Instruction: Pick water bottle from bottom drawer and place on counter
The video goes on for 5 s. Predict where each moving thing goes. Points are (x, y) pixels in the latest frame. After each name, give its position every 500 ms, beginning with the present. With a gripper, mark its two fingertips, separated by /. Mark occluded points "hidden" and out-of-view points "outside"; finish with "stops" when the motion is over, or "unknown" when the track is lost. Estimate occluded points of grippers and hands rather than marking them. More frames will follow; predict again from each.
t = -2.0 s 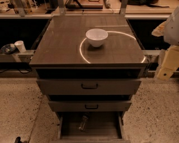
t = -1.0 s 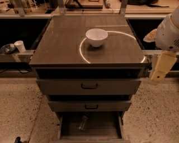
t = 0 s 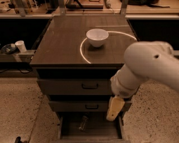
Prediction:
robot gripper: (111, 80)/(109, 120) (112, 94)/(110, 135) (112, 93)/(113, 135) (111, 93)/(117, 135) (110, 93)/(122, 135) (104, 95)/(124, 134) (95, 101)/(126, 134) (95, 102)/(127, 135) (95, 103)/(128, 135) (93, 106)/(131, 133) (93, 108)/(133, 132)

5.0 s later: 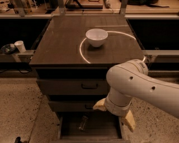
robot gripper: (93, 108)/(133, 132) (96, 108)/(133, 126) (95, 108)/(132, 124) (94, 108)/(127, 125) (91, 109)/(118, 130) (90, 110)/(112, 132) (89, 108)/(108, 130) (89, 111)/(109, 128) (92, 114)/(111, 125) (91, 114)/(109, 124) (88, 112)/(106, 123)

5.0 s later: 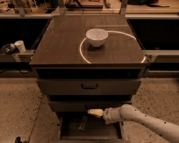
robot gripper: (88, 112)/(106, 123) (87, 112)/(103, 124) (83, 113)/(97, 124) (83, 113)/(97, 124) (81, 116)/(94, 126) (78, 119)/(91, 128) (77, 119)/(90, 128) (77, 120)/(88, 128) (77, 120)/(87, 128) (77, 121)/(86, 128) (78, 122)/(84, 128)

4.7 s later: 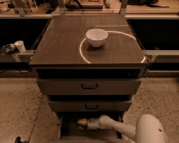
clear plastic water bottle: (84, 122) (84, 122) (84, 122) (84, 122) (84, 121) (85, 121) (85, 122) (85, 124) (86, 123) (87, 123) (89, 125)
robot gripper: (77, 122)/(85, 129) (78, 123)/(84, 128) (78, 123)/(83, 128) (78, 124)/(81, 127) (80, 124)/(82, 127) (81, 124)/(83, 127) (83, 126)/(85, 128) (83, 128)/(85, 130) (84, 127)/(85, 129) (87, 127)/(88, 128) (90, 131)/(91, 130)

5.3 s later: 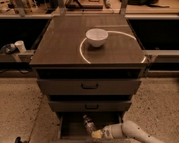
clear plastic water bottle: (91, 127) (90, 127) (89, 127) (87, 121) (84, 116) (83, 113) (82, 112) (80, 99) (77, 84) (84, 60) (94, 36)
robot gripper: (92, 135)/(94, 133) (92, 135)/(94, 133) (93, 136)/(94, 132) (91, 130)/(93, 125) (89, 124)/(91, 118) (88, 121)/(91, 116) (88, 120)/(90, 115) (86, 109)/(89, 102) (84, 94)/(88, 86) (87, 68)/(93, 61) (91, 40)/(100, 34)

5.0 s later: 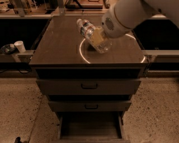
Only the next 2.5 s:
clear plastic water bottle: (94, 36) (83, 34) (65, 34) (63, 35) (60, 37) (57, 41)
robot gripper: (91, 40)/(100, 34) (80, 38)/(92, 35) (61, 39)/(75, 36) (58, 40)/(72, 37) (55, 42)/(69, 38) (51, 43)/(68, 39)

